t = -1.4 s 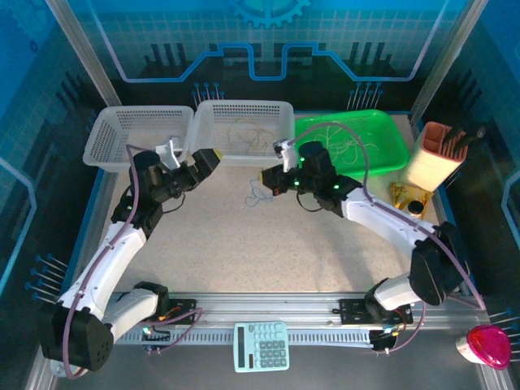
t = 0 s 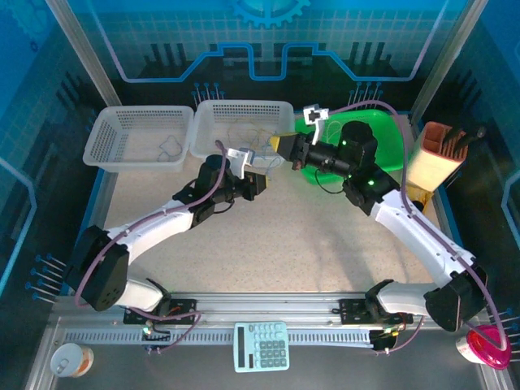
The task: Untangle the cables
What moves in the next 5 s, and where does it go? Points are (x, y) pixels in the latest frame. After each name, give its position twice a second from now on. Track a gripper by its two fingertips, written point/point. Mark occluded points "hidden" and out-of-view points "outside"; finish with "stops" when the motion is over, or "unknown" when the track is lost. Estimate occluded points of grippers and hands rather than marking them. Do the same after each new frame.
thin blue cable: (265, 159) (268, 151) (270, 149) (271, 153) (274, 169) (273, 166) (271, 164) (266, 158) (253, 146) (219, 118) (174, 94)
robot's left gripper: (266, 178)/(268, 178) (261, 190)/(268, 190) (260, 185)/(271, 182) (250, 177)/(263, 179) (250, 147)/(266, 159) (265, 155)/(268, 157) (269, 173)/(273, 175) (272, 179)/(272, 179) (243, 155)/(243, 155) (195, 116)/(195, 116) (161, 94)/(161, 94)
robot's right gripper: (272, 139)/(272, 139) (280, 118)/(280, 118) (282, 114)/(283, 114) (281, 116)/(281, 116) (270, 130)/(271, 130) (260, 129)/(261, 129) (274, 99)/(274, 98) (290, 89)/(290, 89) (289, 130)/(289, 130) (263, 164)/(274, 163) (274, 171)/(290, 168)

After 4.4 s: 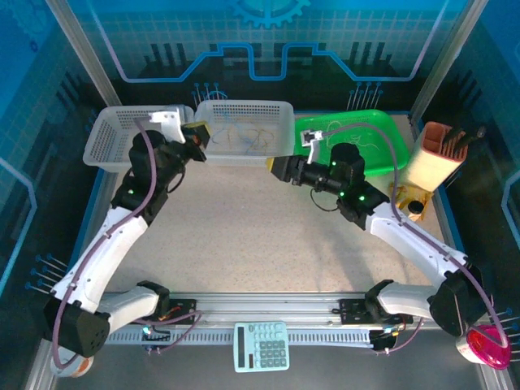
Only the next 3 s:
thin blue cable: (229, 124) (180, 96) (155, 95) (157, 129) (158, 149) stops
robot's left gripper: (205, 124)/(206, 124) (166, 96)/(167, 96) (147, 94)/(147, 94) (129, 126)/(152, 112) (124, 108)/(149, 94) (144, 167)/(172, 160) (161, 191)/(189, 187)
robot's right gripper: (268, 161)/(275, 160) (269, 170)/(285, 167) (299, 175)/(318, 172) (320, 186)/(342, 185) (326, 189)/(354, 189) (343, 196)/(374, 199) (342, 190)/(372, 189)

